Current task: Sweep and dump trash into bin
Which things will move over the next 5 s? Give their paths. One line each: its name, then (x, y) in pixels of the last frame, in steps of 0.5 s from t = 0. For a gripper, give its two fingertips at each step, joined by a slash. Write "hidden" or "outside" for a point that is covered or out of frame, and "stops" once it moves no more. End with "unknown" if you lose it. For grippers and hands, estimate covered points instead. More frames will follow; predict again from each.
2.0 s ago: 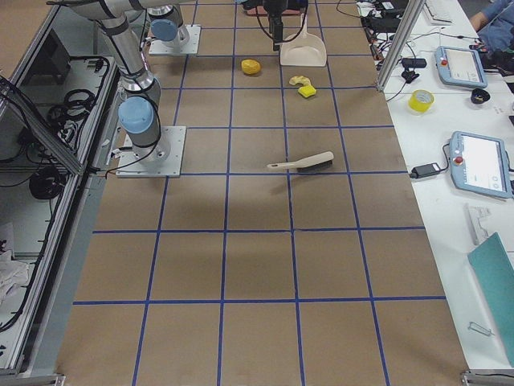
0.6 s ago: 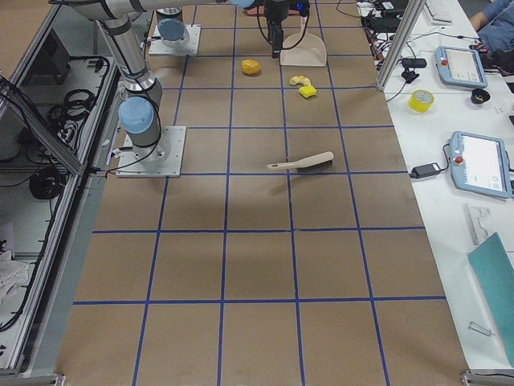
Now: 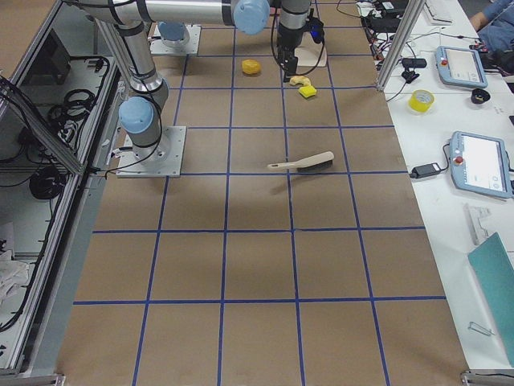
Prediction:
beige hand brush with black bristles: (304, 163) (304, 163) (304, 163) (304, 163) (305, 158) (307, 149) (309, 140) (305, 124) (297, 102) (297, 84) (299, 66)
robot's left gripper: (309, 8)/(294, 11) (312, 19)/(298, 20) (310, 23)/(296, 24) (309, 26)/(297, 26) (306, 26)/(301, 27) stops
robot's right gripper: (281, 66)/(287, 84) (289, 127)/(299, 144) (284, 153)/(295, 168) (277, 161)/(287, 174) (281, 166)/(284, 171) (285, 160)/(288, 165) (284, 136)/(286, 141) (280, 112)/(280, 116) (274, 95)/(273, 98) (276, 76)/(276, 79) (278, 51)/(277, 54)

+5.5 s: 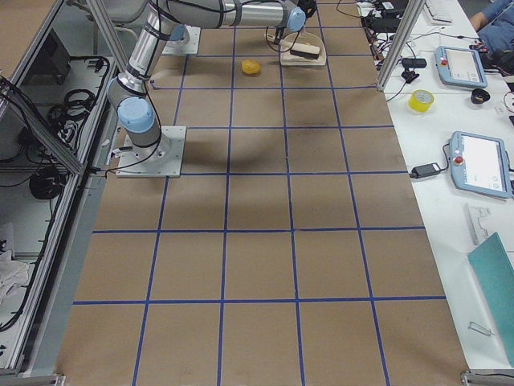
beige hand brush with black bristles: (300, 49) (271, 56) (237, 61) (236, 61) (243, 57) (249, 52) (258, 52) (272, 58) (285, 64) (294, 92) (303, 122)
beige dustpan: (303, 47) (291, 46) (273, 43) (266, 42) (265, 41) (267, 39) (272, 33) (282, 19) (292, 5) hidden hidden
yellow sponge: hidden (296, 51) (281, 47) (272, 47) (273, 46) (275, 45) (277, 45) hidden hidden hidden hidden
pale yellow curved scrap: hidden (290, 47) (275, 43) (266, 43) (266, 41) (268, 40) (270, 39) hidden hidden hidden hidden
orange-yellow lump: (251, 67) (251, 67) (251, 67) (254, 62) (261, 54) (268, 46) (275, 35) (283, 19) (291, 3) hidden hidden
robot's left gripper: (303, 25)/(297, 25) (295, 24)/(289, 24) (275, 20)/(269, 20) (264, 21)/(259, 21) (264, 21)/(258, 21) (264, 18)/(259, 19) (265, 20)/(260, 21) (268, 16)/(262, 17) outside outside outside
robot's right gripper: (276, 41)/(275, 45) (253, 42)/(251, 45) (215, 48)/(212, 50) (213, 51)/(211, 53) (223, 47)/(222, 51) (229, 43)/(229, 46) (235, 44)/(235, 47) (247, 45)/(247, 48) (262, 59)/(262, 63) (274, 93)/(273, 97) (286, 138)/(286, 142)

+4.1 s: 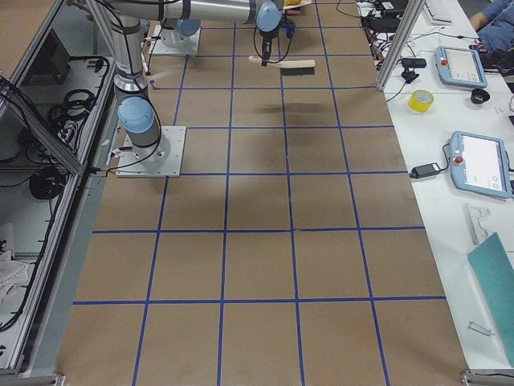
beige hand brush with black bristles: (287, 65) (295, 95) (304, 126) (313, 156) (312, 160) stops
beige dustpan: (293, 3) hidden hidden hidden hidden hidden hidden hidden (294, 2) (301, 10) (312, 23)
robot's left gripper: outside outside outside outside outside outside outside outside outside outside (302, 11)/(296, 12)
robot's right gripper: (264, 62)/(264, 65) (275, 98)/(275, 102) (287, 141)/(287, 146) (289, 154)/(290, 159) (288, 158)/(289, 162) (287, 158)/(288, 163) (288, 157)/(289, 164) (291, 148)/(294, 164) (301, 130)/(305, 147) (306, 102)/(311, 118) (297, 77)/(300, 92)

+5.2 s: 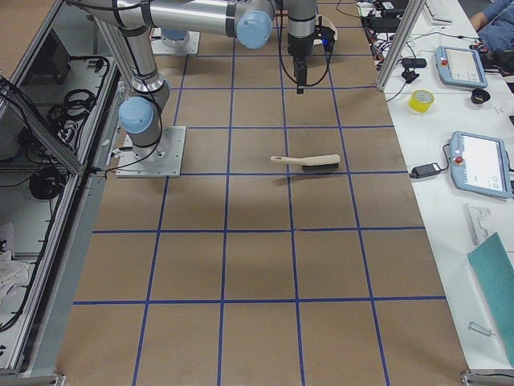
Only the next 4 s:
beige dustpan: (316, 27) (310, 37) (305, 44) stops
robot's left gripper: (303, 16)/(297, 17) (305, 23)/(299, 23) (303, 25)/(297, 25) (304, 26)/(295, 26) (306, 21)/(295, 21) (305, 12)/(293, 14) outside/(287, 2) outside outside
robot's right gripper: (295, 71)/(296, 87) (289, 57)/(288, 72) (285, 52)/(285, 67) stops

